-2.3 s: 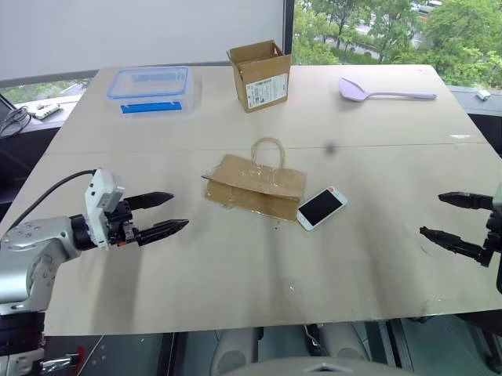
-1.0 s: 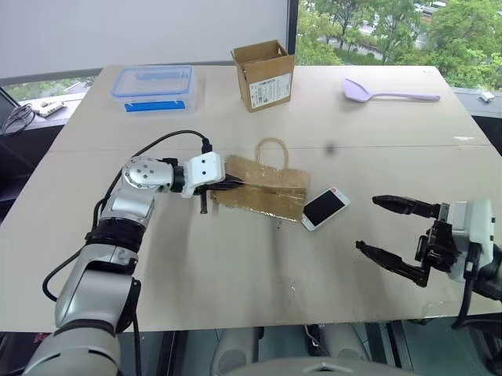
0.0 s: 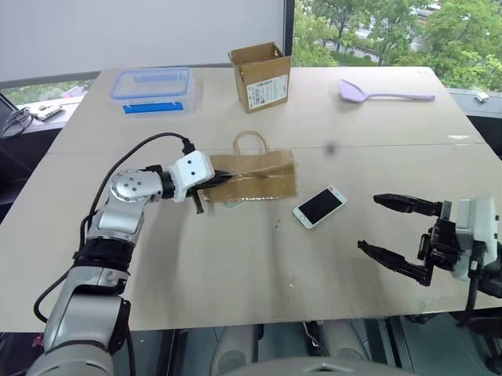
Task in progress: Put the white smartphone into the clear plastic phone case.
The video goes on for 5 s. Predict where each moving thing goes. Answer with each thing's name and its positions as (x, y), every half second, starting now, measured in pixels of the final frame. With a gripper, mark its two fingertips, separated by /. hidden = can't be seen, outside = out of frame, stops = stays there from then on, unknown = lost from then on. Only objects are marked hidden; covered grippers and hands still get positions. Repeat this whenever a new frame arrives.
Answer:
brown paper bag: (249, 174) (249, 177) (247, 178) (194, 150) (156, 152) (144, 154) (139, 155) stops
clear plastic phone case: (228, 183) hidden hidden (228, 183) (228, 183) (228, 183) (228, 183) (224, 183) (236, 193) (252, 204) (253, 203)
left gripper: (231, 175)/(231, 177) (232, 178)/(232, 181) (229, 179)/(229, 182) (175, 151)/(176, 154) (136, 157)/(137, 159) (179, 169)/(183, 183) (215, 184)/(215, 202) (226, 193)/(225, 202) (244, 204)/(244, 207) (267, 212)/(268, 215) (276, 189)/(278, 221)
right gripper: (373, 197)/(358, 244) (377, 196)/(363, 242) (372, 194)/(359, 240) (354, 189)/(341, 235) (338, 183)/(323, 227) (340, 182)/(325, 224) (345, 191)/(328, 233) (353, 198)/(334, 239) (357, 199)/(337, 239) (358, 201)/(340, 239) (362, 186)/(343, 220)

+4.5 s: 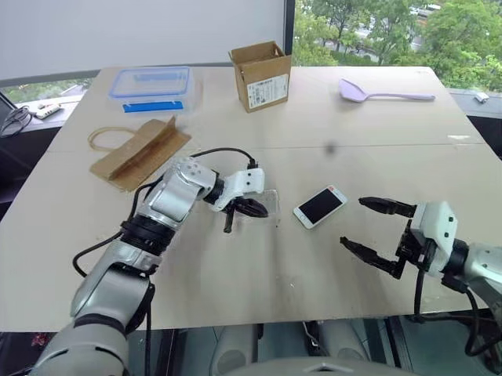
white smartphone: (320, 208) (320, 208) (320, 208) (319, 207) (317, 204) (316, 204) (315, 204) (313, 205) (314, 206) (308, 188) (290, 175)
left gripper: (267, 212)/(268, 215) (276, 189)/(278, 221) (264, 190)/(271, 223) (252, 193)/(262, 228) (246, 201)/(256, 237) (250, 194)/(260, 229) (253, 190)/(263, 224) (253, 191)/(263, 225) (253, 192)/(264, 226) (232, 191)/(245, 222) (204, 192)/(216, 214)
right gripper: (358, 201)/(340, 239) (362, 186)/(343, 220) (362, 186)/(342, 215) (359, 183)/(340, 208) (353, 170)/(333, 193) (336, 180)/(320, 207) (325, 193)/(307, 212) (323, 203)/(299, 208) (324, 202)/(303, 211) (314, 178)/(301, 199) (295, 163)/(285, 188)

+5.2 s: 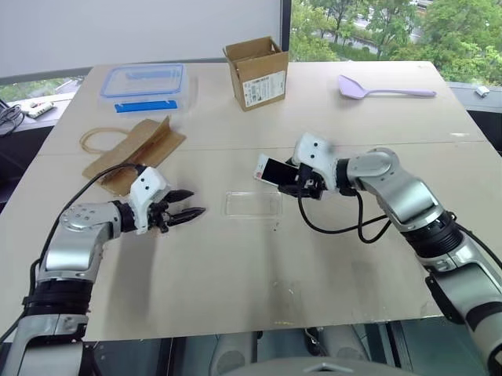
clear plastic phone case: (253, 203) (256, 204) (272, 206) (287, 206) (293, 206) stops
white smartphone: (283, 174) (284, 176) (293, 184) (300, 191) (302, 200) (301, 200) (300, 201) stops
left gripper: (195, 193)/(206, 209) (226, 199)/(227, 201) (241, 203)/(241, 206) (253, 206)/(254, 208) (247, 216)/(247, 218) (245, 221)/(246, 223) (244, 220)/(244, 222) (244, 216)/(244, 218) (244, 212)/(245, 215) stops
right gripper: (287, 162)/(278, 188) (288, 164)/(278, 190) (295, 171)/(288, 198) (300, 177)/(297, 205) (299, 185)/(301, 213) (296, 184)/(302, 218) (291, 189)/(296, 217) (283, 196)/(286, 211) (275, 203)/(275, 206) (273, 205)/(274, 208) (282, 176)/(282, 179)

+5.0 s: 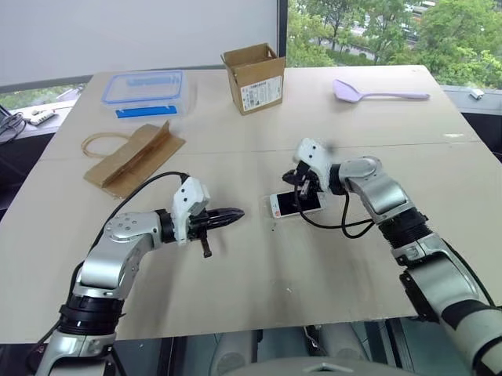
white smartphone: (298, 204) (300, 208) (300, 210) (301, 212) (303, 215) (298, 223) (301, 224) (300, 224) (300, 224) (301, 223) (302, 217)
right gripper: (282, 176)/(282, 179) (285, 180)/(285, 183) (285, 197)/(285, 200) (285, 197)/(286, 200) (286, 196)/(287, 199) (288, 211)/(288, 214) (294, 215)/(295, 218) (307, 244)/(307, 247) (299, 252)/(300, 255) (302, 252)/(303, 256) (316, 238)/(317, 241)

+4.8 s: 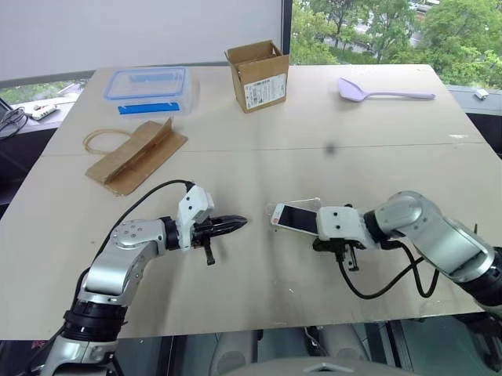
white smartphone: (301, 220) (304, 213) (304, 211) (304, 210) (304, 210) (304, 210) (304, 210) (304, 210) (301, 210) (298, 211) (296, 211)
left gripper: (247, 219)/(247, 222) (247, 219)/(247, 222) (253, 220)/(253, 223) (255, 222)/(255, 225) (254, 225)/(254, 227) (251, 226)/(251, 228) (256, 224)/(256, 226) (266, 219)/(266, 222) (260, 218)/(260, 220) (254, 216)/(254, 219) (252, 215)/(252, 217)
right gripper: (313, 244)/(314, 247) (320, 230)/(321, 233) (302, 218)/(303, 221) (290, 214)/(291, 217) (288, 214)/(289, 217) (300, 202)/(301, 206) (333, 194)/(333, 197) (332, 204)/(332, 207) (329, 202)/(329, 205) (326, 200)/(326, 203) (317, 199)/(317, 202)

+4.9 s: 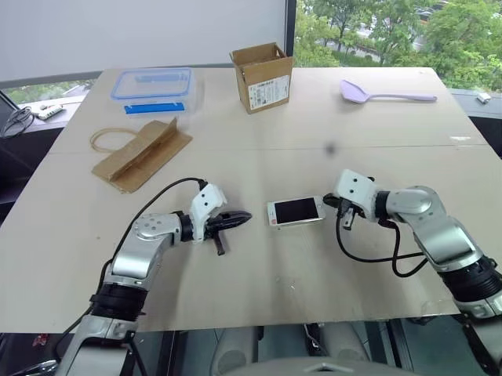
left gripper: (252, 215)/(252, 217) (252, 214)/(252, 217) (253, 214)/(253, 216) (255, 214)/(255, 216) (259, 214)/(259, 216) (265, 213)/(265, 215) (264, 212)/(264, 214) (268, 209)/(268, 211) (286, 207)/(286, 209) (286, 213)/(286, 215) (284, 215)/(284, 217)
right gripper: (322, 198)/(322, 201) (298, 203)/(298, 206) (274, 207)/(274, 211) (266, 203)/(266, 206) (296, 197)/(296, 199) (327, 198)/(327, 200) (321, 204)/(321, 207) (322, 202)/(322, 204) (323, 198)/(323, 201) (312, 204)/(312, 207) (307, 207)/(307, 210)

